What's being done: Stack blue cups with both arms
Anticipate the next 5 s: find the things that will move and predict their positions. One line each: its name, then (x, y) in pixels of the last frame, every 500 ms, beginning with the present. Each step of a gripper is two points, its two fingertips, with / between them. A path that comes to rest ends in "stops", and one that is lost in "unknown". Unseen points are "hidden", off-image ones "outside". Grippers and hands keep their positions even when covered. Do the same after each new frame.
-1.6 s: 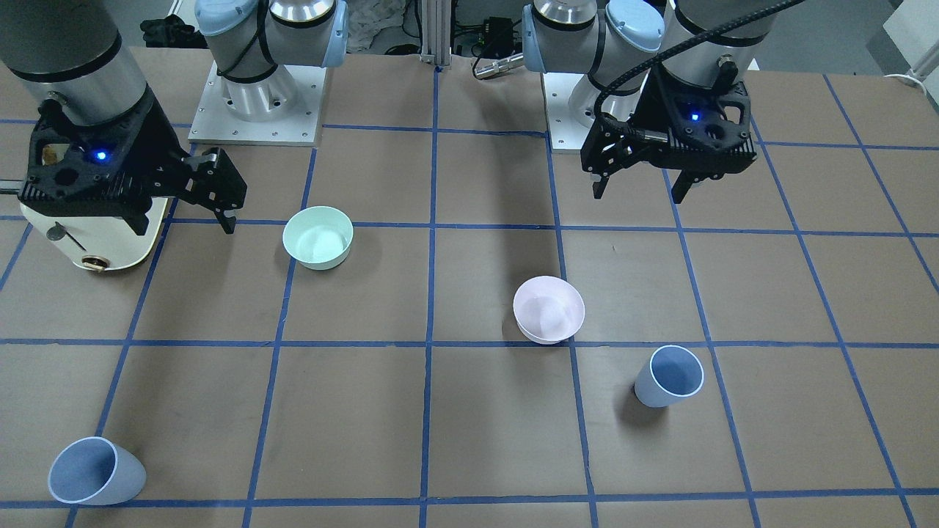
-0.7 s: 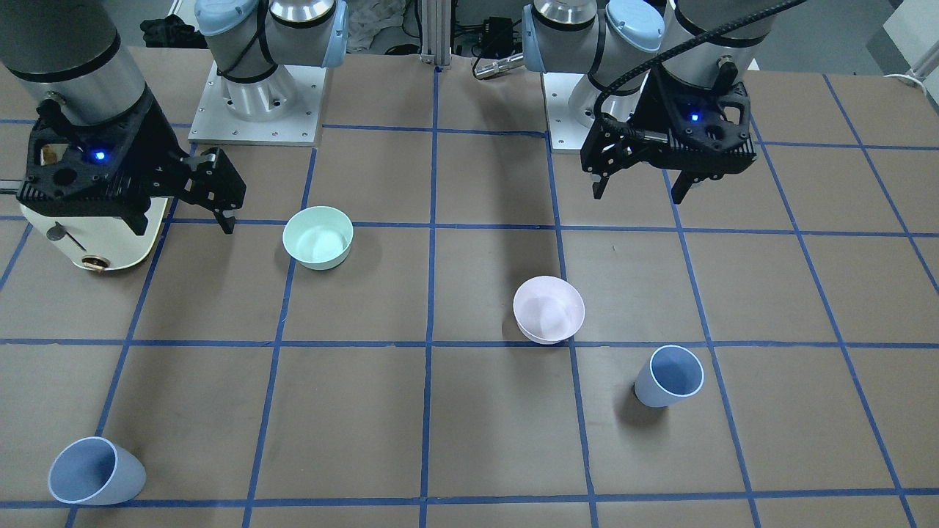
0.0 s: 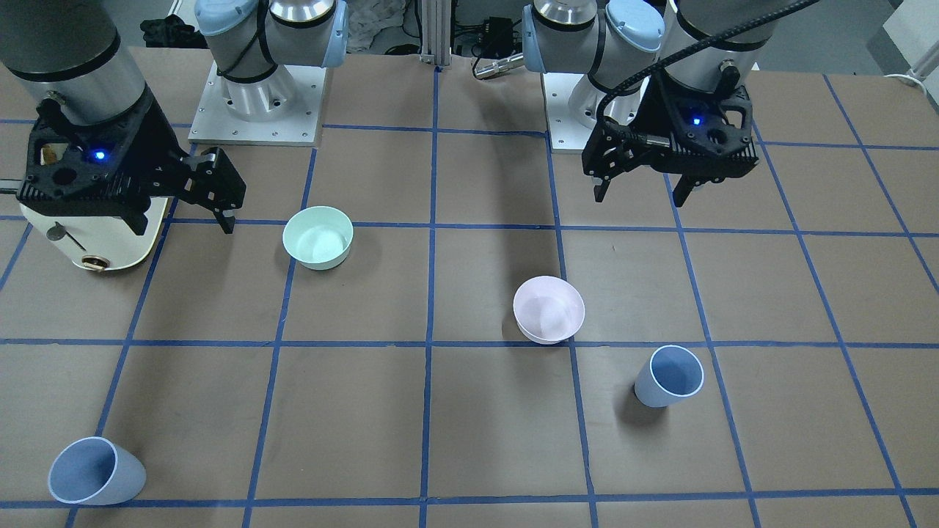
blue cup: (669, 377) (669, 377) (669, 377) (668, 375) (666, 371) (588, 349) (507, 326) (431, 305) (427, 306) stops
robot's left gripper: (672, 204)/(600, 200) (678, 297)/(610, 296) (696, 361)/(635, 365) (672, 364)/(623, 370) (645, 365)/(637, 366) (606, 359)/(604, 359) (452, 318)/(449, 319) (410, 294)/(407, 294) (411, 297)/(409, 297) (439, 291)/(398, 291) (536, 255)/(467, 248)
robot's right gripper: (230, 228)/(150, 230) (230, 228)/(150, 230) (230, 228)/(151, 230) (231, 228)/(151, 230) (231, 228)/(151, 230) (231, 228)/(151, 230) (230, 228)/(151, 230) (230, 228)/(150, 230) (230, 228)/(150, 230) (225, 230)/(144, 232) (153, 278)/(73, 275)

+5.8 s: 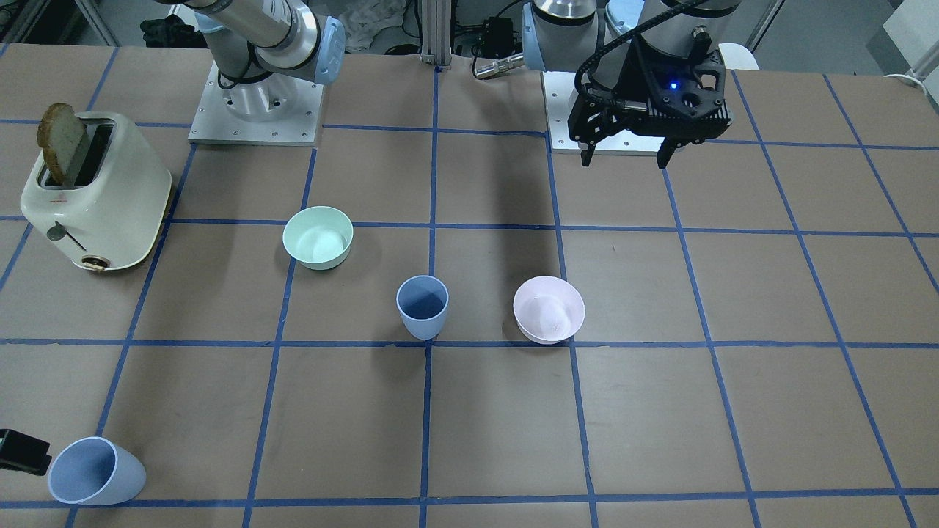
blue cup: (97, 471) (97, 471) (97, 471) (94, 468) (122, 450) (246, 382) (371, 315) (395, 296) (412, 280) (416, 283) (418, 287)
robot's right gripper: (48, 464)/outside (79, 466)/(18, 467) (84, 463)/(46, 464) (71, 469)/(65, 469) (64, 461)/(62, 461) (180, 382)/(177, 382) (343, 307)/(340, 308) (389, 280)/(387, 280) (387, 271)/(385, 271) (390, 271)/(387, 271) (395, 287)/(391, 287)

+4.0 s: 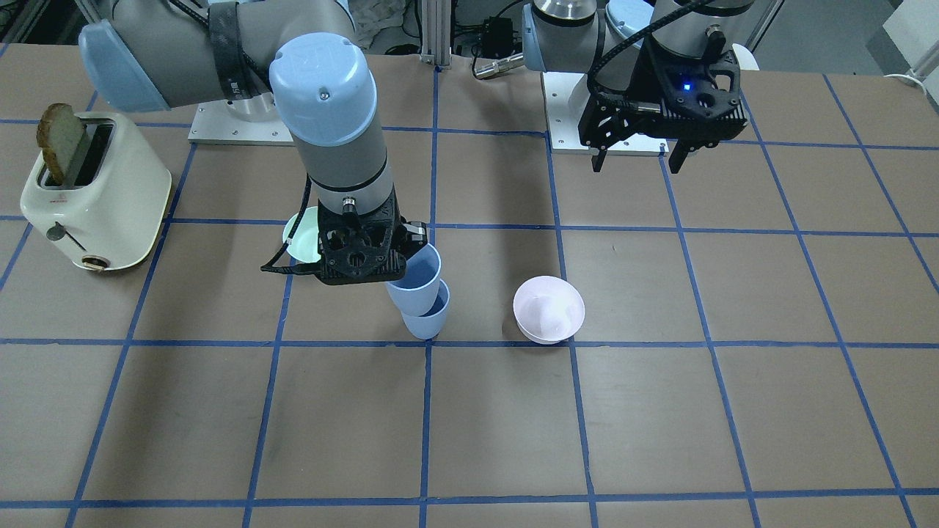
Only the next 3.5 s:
robot's left gripper: (668, 169)/(598, 168) (669, 169)/(599, 168) (669, 169)/(599, 168) (669, 169)/(599, 168) (666, 171)/(597, 170) (649, 175)/(581, 170) stops
robot's right gripper: (387, 271)/(385, 271) (390, 271)/(388, 271) (396, 288)/(391, 288) (383, 298)/(338, 299) (248, 316)/(174, 315) (216, 263)/(136, 263) (233, 224)/(153, 224) (233, 218)/(154, 217)

